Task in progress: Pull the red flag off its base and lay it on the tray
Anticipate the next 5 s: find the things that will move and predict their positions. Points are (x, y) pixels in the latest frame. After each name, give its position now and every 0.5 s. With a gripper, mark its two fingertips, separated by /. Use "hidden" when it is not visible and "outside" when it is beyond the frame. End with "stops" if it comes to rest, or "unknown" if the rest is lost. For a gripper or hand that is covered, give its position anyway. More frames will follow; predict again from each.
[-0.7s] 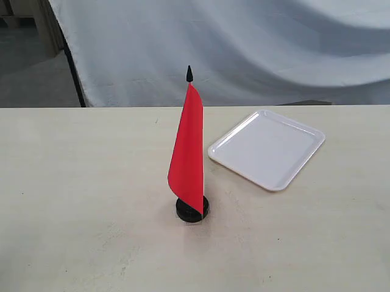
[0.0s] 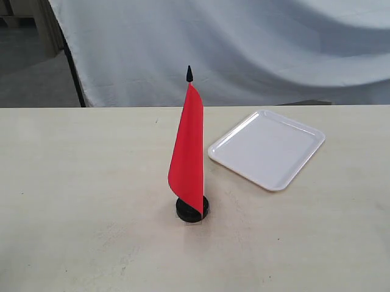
red flag on pole: (188, 148) (188, 148) (188, 148) (188, 148) (188, 146) (186, 148) (184, 141) (215, 105) (249, 96) (274, 117) (277, 131)
robot's right gripper: outside outside outside (231, 185)/(231, 185) (190, 183)/(201, 175) (171, 189)/(213, 162) (180, 170)/(189, 164) (178, 146)/(181, 145) (281, 119)/(283, 120) (255, 139)/(257, 140) (263, 143)/(264, 144)

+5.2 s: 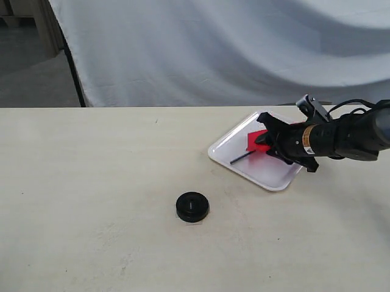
red flag on pole: (277, 137) (266, 125) stops
robot's right gripper: (257, 139)/(269, 150) (246, 137)/(267, 150) (264, 145)/(264, 145) outside outside outside outside outside outside outside outside

